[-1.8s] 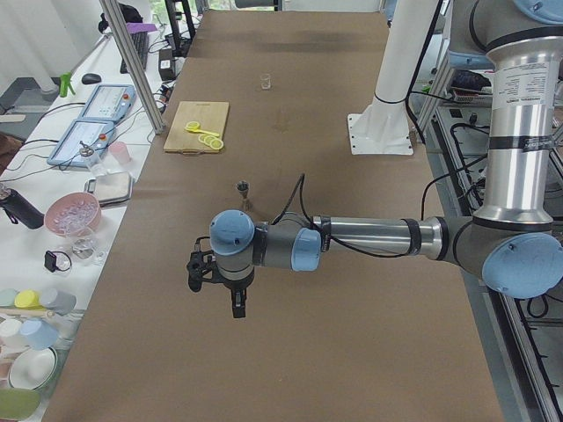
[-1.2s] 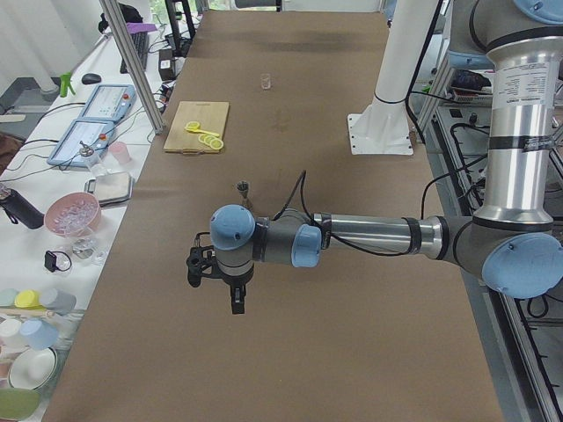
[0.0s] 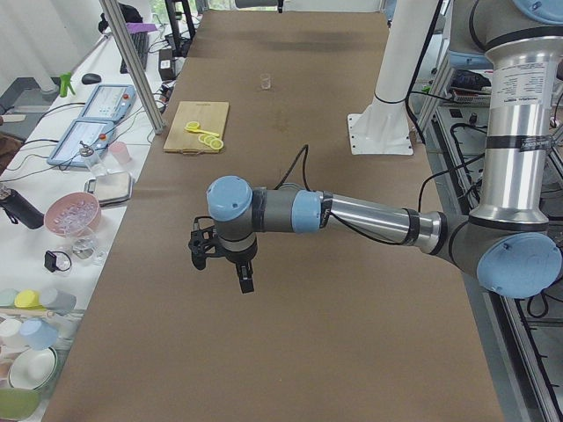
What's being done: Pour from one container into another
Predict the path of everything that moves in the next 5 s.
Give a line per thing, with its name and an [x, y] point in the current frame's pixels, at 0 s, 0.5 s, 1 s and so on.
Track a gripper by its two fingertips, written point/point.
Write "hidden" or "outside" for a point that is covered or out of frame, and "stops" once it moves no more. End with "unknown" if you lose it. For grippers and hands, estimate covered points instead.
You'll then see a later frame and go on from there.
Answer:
robot's left gripper: [248, 287]/[244, 256] [246, 271]/[241, 241] [242, 262]/[238, 233] [241, 236]/[238, 210] [246, 205]/[244, 181] [268, 175]/[264, 155] [276, 163]/[272, 144] [280, 178]/[277, 159] [279, 186]/[276, 168] [272, 187]/[269, 169] [277, 185]/[271, 166]
robot's right gripper: [281, 15]/[281, 8] [280, 14]/[280, 8] [278, 15]/[276, 9] [275, 22]/[270, 16] [275, 29]/[266, 25] [277, 30]/[263, 27] [281, 29]/[265, 28] [281, 32]/[265, 32] [279, 36]/[263, 36] [276, 44]/[260, 42] [278, 55]/[263, 53]

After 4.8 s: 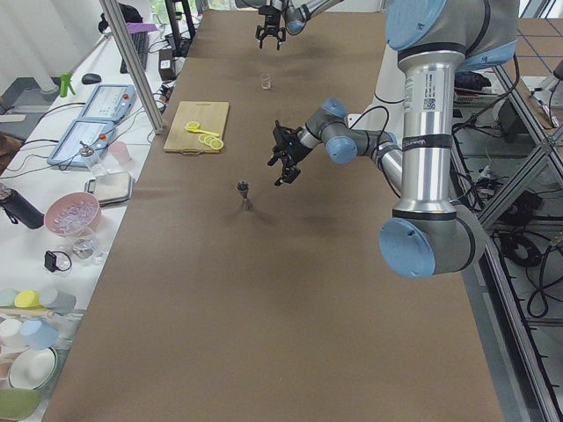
robot's left gripper: [275, 185]/[269, 167] [276, 186]/[270, 168] [274, 190]/[268, 172] [270, 192]/[264, 174] [265, 193]/[259, 175] [261, 196]/[255, 179] [254, 199]/[248, 183] [248, 202]/[242, 186] [244, 204]/[238, 188] [244, 206]/[237, 191] [242, 206]/[237, 194]
robot's right gripper: [277, 52]/[262, 50] [280, 59]/[265, 58] [281, 65]/[266, 64] [278, 71]/[263, 70] [276, 76]/[262, 75] [277, 80]/[262, 79] [277, 83]/[262, 82] [274, 84]/[260, 83] stops

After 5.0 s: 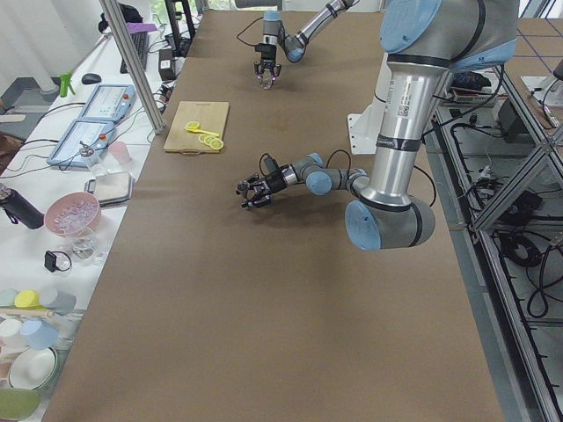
steel jigger: [245, 195] [240, 194] [236, 192] [232, 178] [229, 161] [233, 149] [237, 137] [245, 128] [251, 120] [255, 114] [258, 109]
small clear glass: [266, 82] [266, 81] [266, 80] [261, 74] [256, 66] [252, 59] [251, 54] [257, 56] [258, 57] stops
robot's left gripper: [242, 206]/[237, 193] [237, 203]/[235, 198] [229, 200]/[228, 196] [224, 190]/[223, 186] [221, 166]/[221, 163] [225, 150]/[226, 148] [230, 143]/[232, 140] [239, 132]/[242, 130] [245, 127]/[249, 125] [251, 115]/[254, 113] [252, 113]/[256, 111]
robot's right gripper: [271, 87]/[262, 86] [271, 87]/[262, 86] [270, 86]/[262, 85] [265, 80]/[257, 79] [259, 71]/[251, 69] [253, 63]/[244, 60] [255, 59]/[246, 56] [262, 62]/[252, 59] [263, 63]/[253, 61] stops

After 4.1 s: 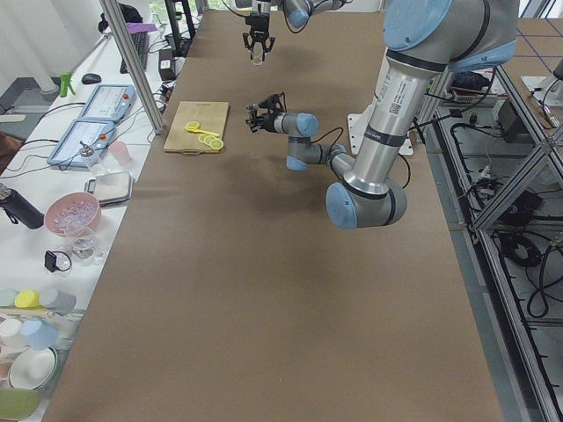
steel jigger: [253, 118] [256, 113] [259, 107] [265, 103] [271, 99] [277, 95] [278, 94] [279, 93] stops
small clear glass: [258, 57] [258, 59] [259, 61] [264, 62] [271, 63] [277, 62] [281, 60] [285, 57] [288, 55] [286, 56] [284, 58]
robot's left gripper: [247, 122]/[250, 120] [252, 114]/[255, 112] [253, 111]/[257, 109] [259, 102]/[262, 100] [269, 100]/[273, 99] [272, 99]/[276, 97] [274, 96]/[278, 94] [275, 93]/[278, 92] stops
robot's right gripper: [263, 63]/[253, 61] [262, 63]/[252, 62] [263, 67]/[253, 65] [270, 70]/[259, 68] [277, 71]/[267, 69] [281, 67]/[270, 66] [282, 65]/[272, 64] [289, 61]/[278, 60] [295, 58]/[285, 57] [295, 57]/[284, 57] [291, 61]/[280, 61]

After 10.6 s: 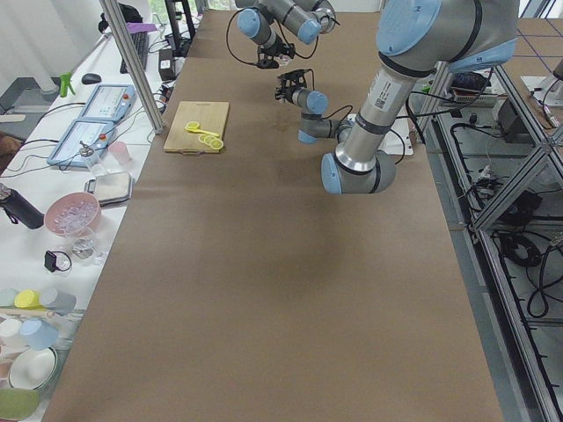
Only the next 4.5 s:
steel jigger: [282, 90] [282, 90] [282, 90] [272, 94] [260, 97] [250, 103] [250, 114] [249, 125] [247, 138] [241, 156]
small clear glass: [284, 59] [284, 51] [284, 43] [277, 37] [269, 31] [261, 28] [255, 35] [249, 41] [246, 47] [250, 54]
robot's left gripper: [278, 90]/[282, 89] [278, 91]/[282, 89] [278, 91]/[281, 90] [274, 93]/[278, 92] [255, 95]/[259, 94] [242, 104]/[246, 103] [240, 115]/[244, 114] [240, 129]/[244, 128] [239, 137]/[243, 136] [233, 156]/[237, 154]
robot's right gripper: [293, 58]/[283, 59] [293, 54]/[283, 54] [293, 45]/[282, 46] [290, 32]/[279, 33] [277, 30]/[267, 31] [267, 32]/[257, 32] [257, 39]/[247, 37] [250, 47]/[241, 45] [249, 54]/[240, 52] [252, 59]/[243, 58]

